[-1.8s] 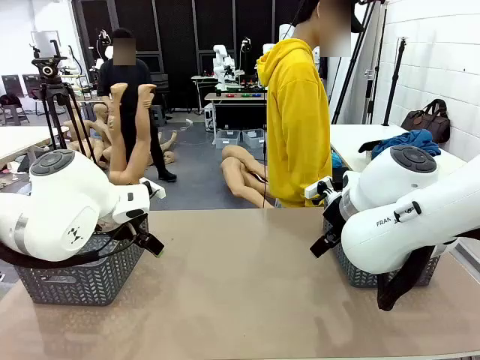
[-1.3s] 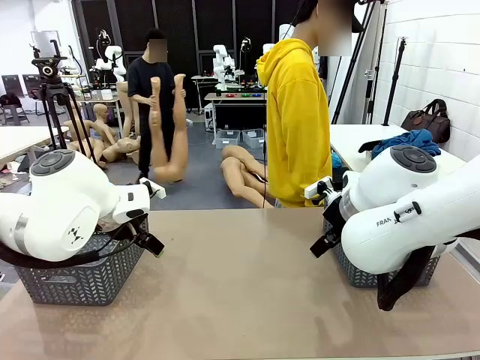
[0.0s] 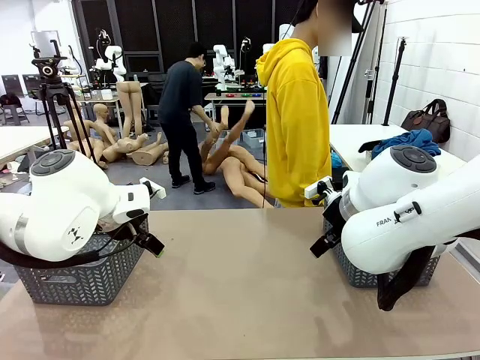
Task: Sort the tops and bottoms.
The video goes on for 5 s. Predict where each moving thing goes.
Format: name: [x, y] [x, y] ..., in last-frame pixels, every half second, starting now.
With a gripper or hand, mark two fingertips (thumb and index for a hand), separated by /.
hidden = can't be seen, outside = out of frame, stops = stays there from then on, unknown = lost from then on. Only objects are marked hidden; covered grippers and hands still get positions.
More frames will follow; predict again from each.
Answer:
white plastic basket: [397, 165] hidden [397, 165] [397, 165] [397, 165] [397, 165] [397, 165] [396, 165] [374, 151] [299, 160] [248, 176]
blue garment: [405, 146] [405, 146] [405, 146] [405, 146] [405, 146] [405, 146] [405, 146] [405, 145] [382, 127] [304, 136] [247, 149]
white garment: hidden hidden hidden [411, 160] [411, 160] [411, 160] [411, 160] [411, 159] [378, 146] [289, 155] [228, 169]
black garment: [373, 147] hidden [373, 147] [373, 147] [373, 147] [373, 147] [373, 147] [376, 145] [401, 142] [332, 155] [280, 170]
hand on the left: outside outside outside outside outside outside [420, 166]/[420, 175] [419, 164]/[416, 173] [376, 149]/[376, 158] [276, 151]/[274, 161] [210, 160]/[207, 173]
hand on the right: outside outside outside outside outside outside [377, 138]/[383, 140] [377, 139]/[383, 142] [357, 128]/[363, 132] [318, 138]/[324, 145] [285, 154]/[293, 163]
robot's left gripper: [158, 254]/[134, 239] [163, 245]/[140, 230] [159, 203]/[135, 187] [82, 169]/[55, 155] outside outside outside stops
robot's right gripper: [338, 238]/[314, 255] [333, 226]/[310, 242] [344, 171]/[319, 187] [449, 122]/[415, 136] outside outside stops

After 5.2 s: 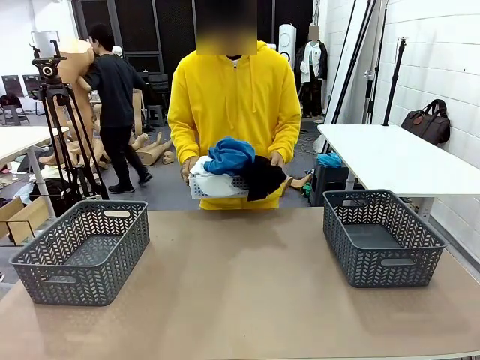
white plastic basket: [233, 184] [240, 200] [237, 203] [234, 203] [233, 208] [232, 213] [229, 169] [231, 147] [227, 162] [220, 168] [221, 170]
blue garment: hidden hidden hidden hidden [216, 215] [216, 229] [212, 221] stops
blue garment: [229, 156] [236, 176] [234, 198] [229, 231] [231, 299] stops
white garment: [211, 175] [215, 191] [206, 194] [206, 208] [226, 228] [225, 240] stops
black garment: [264, 177] [271, 195] [268, 206] [267, 217] [278, 239] [283, 259] [283, 254] stops
hand on the left: [193, 165]/[188, 180] [197, 176]/[192, 190] [193, 186]/[188, 196] [184, 195]/[182, 204] [178, 215]/[177, 223] [176, 219]/[173, 229] [173, 166]/[172, 178] [186, 118]/[187, 138] [191, 146]/[183, 158] [186, 153]/[179, 163] [186, 155]/[179, 165]
hand on the right: [274, 162]/[282, 172] [285, 175]/[289, 186] [282, 183]/[288, 198] [283, 186]/[288, 202] [282, 198]/[290, 213] [284, 206]/[291, 222] [279, 149]/[291, 177] [279, 115]/[283, 141] [271, 146]/[271, 155] [263, 152]/[262, 160] [265, 154]/[264, 163]

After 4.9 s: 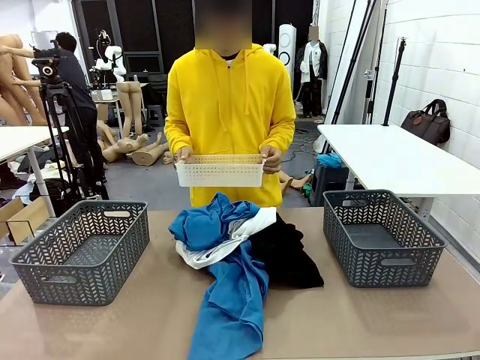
white plastic basket: [220, 170] [228, 169] [233, 166] [266, 159] [322, 154] [383, 152] hidden hidden hidden hidden hidden
hand on the left: [184, 155]/[177, 166] [193, 152]/[186, 162] [196, 151]/[189, 162] [229, 150]/[224, 161] [300, 151]/[297, 160] [383, 154]/[380, 161] [324, 169]/[321, 177] [266, 184]/[262, 193] [208, 200]/[203, 209] [204, 205]/[199, 214] [200, 210]/[195, 219]
hand on the right: [263, 155]/[263, 163] [273, 154]/[271, 162] [274, 152]/[276, 159] [295, 143]/[305, 147] [330, 137]/[341, 139] [363, 137]/[371, 138] [340, 158]/[349, 161] [317, 179]/[327, 185] [294, 201]/[305, 209] [288, 205]/[295, 213] [281, 209]/[286, 217]

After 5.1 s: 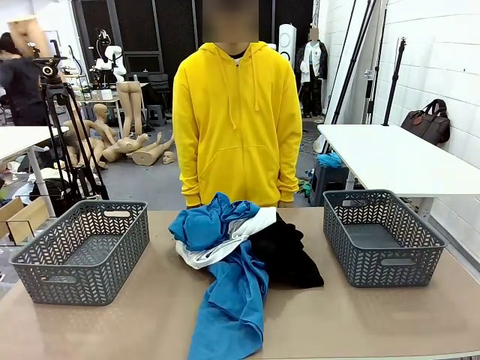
blue garment: [210, 221] [210, 221] [210, 221] [210, 221] [210, 221] [210, 221] [210, 221] [211, 220] [211, 216] [211, 209] [208, 178]
robot's left gripper: [2, 194]/outside [103, 156]/[84, 142] [169, 199]/[158, 186] [176, 211]/[166, 199] [176, 216]/[167, 205] [189, 223]/[180, 211] [198, 228]/[190, 217] [197, 226]/[193, 221] [196, 224]/[195, 223] [194, 207]/[194, 205] [193, 154]/[193, 152]

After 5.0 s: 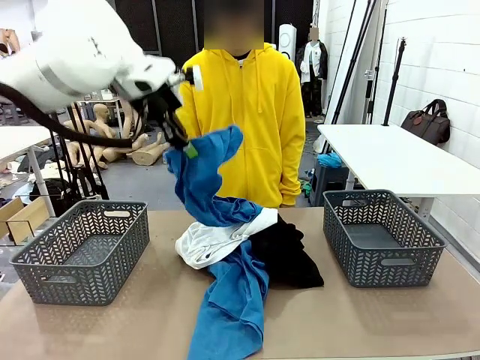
blue garment: [208, 178] [222, 150] [241, 133] [235, 126] [242, 130] [241, 129] [240, 129] [234, 126] [206, 111] [178, 96] [73, 109]
hand on the left: outside outside [202, 212]/[197, 220] [200, 211]/[196, 219] [202, 207]/[195, 215] [170, 190]/[157, 194] [138, 174]/[119, 172] [114, 160]/[90, 155] [122, 157]/[100, 154] [130, 155]/[110, 153] [136, 153]/[118, 151]
robot's left gripper: [193, 154]/[193, 152] [214, 77]/[212, 75] [236, 0]/outside [229, 5]/[226, 3] [233, 4]/[231, 1] [233, 4]/[231, 1] [233, 4]/[231, 1] [233, 4]/[231, 1] [233, 4]/[231, 1] outside outside

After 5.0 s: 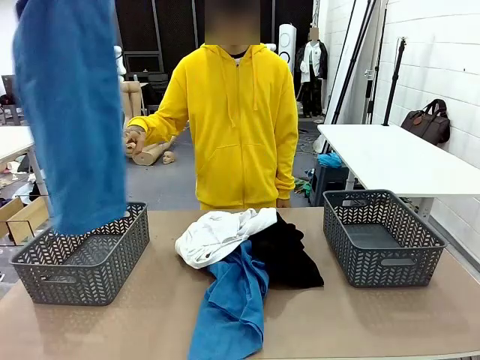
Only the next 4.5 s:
blue garment: [73, 109] [54, 173] [60, 184] [59, 172] [72, 152] [82, 159] [81, 208] [80, 241] [82, 249] [86, 253]
robot's left gripper: outside [19, 71]/[14, 68] [20, 85]/[15, 83] [19, 82]/[14, 79] [31, 20]/[27, 18] [38, 87]/[34, 85] [53, 171]/[49, 170] [73, 230]/[70, 228] [79, 242]/[75, 239] [86, 236]/[70, 228]

